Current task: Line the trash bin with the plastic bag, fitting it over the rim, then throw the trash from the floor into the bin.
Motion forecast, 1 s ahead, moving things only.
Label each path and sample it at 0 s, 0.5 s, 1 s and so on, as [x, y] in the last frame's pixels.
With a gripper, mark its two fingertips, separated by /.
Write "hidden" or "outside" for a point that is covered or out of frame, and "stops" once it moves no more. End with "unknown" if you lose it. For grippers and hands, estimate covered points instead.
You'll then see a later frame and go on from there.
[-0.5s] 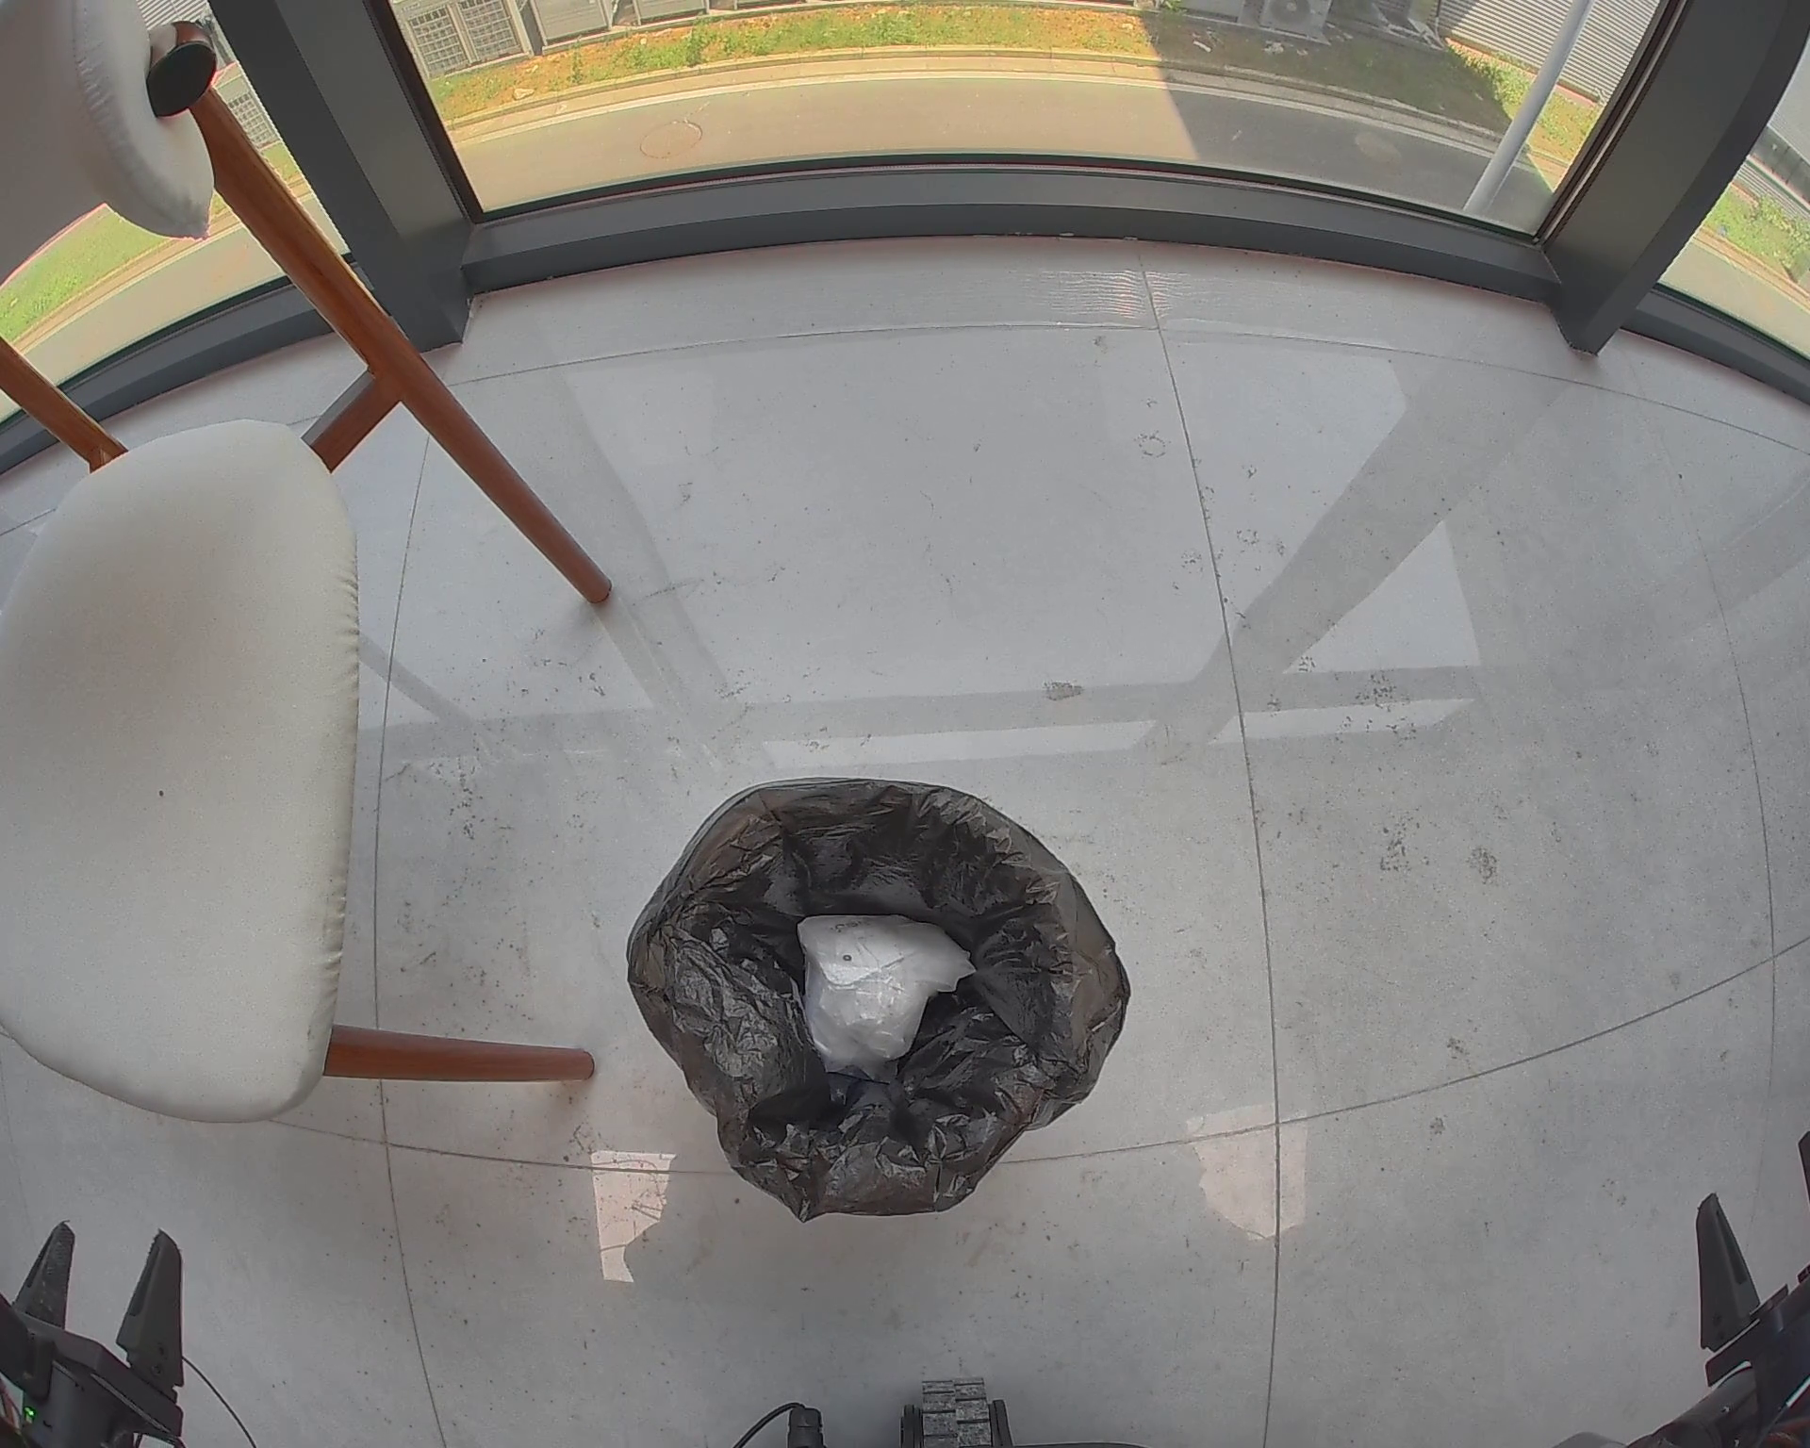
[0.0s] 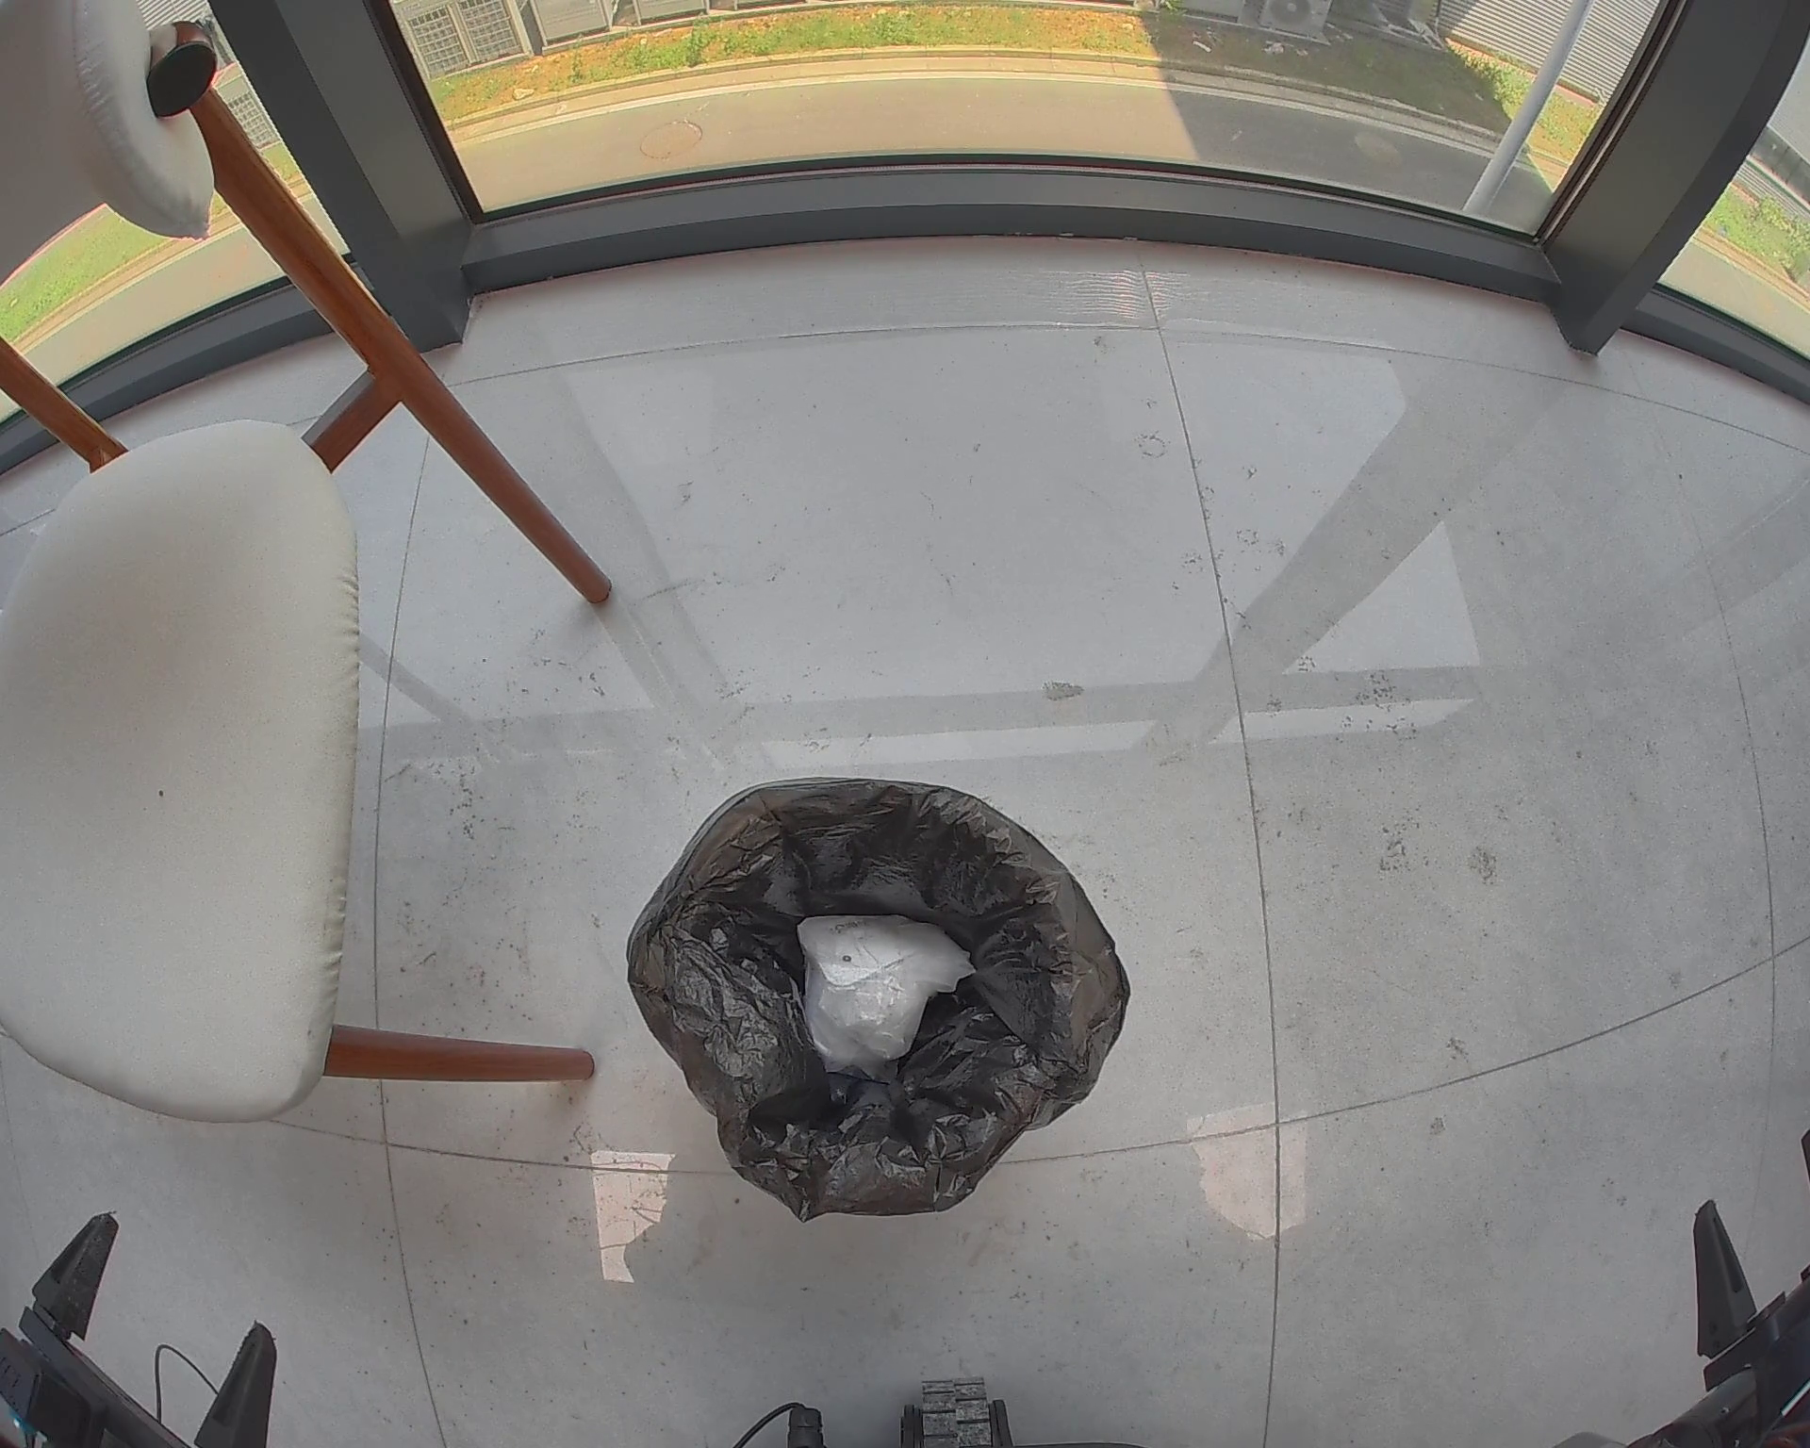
robot's left gripper: [110, 1222]/[254, 1319] [90, 1224]/[221, 1288] [88, 1223]/[215, 1284]

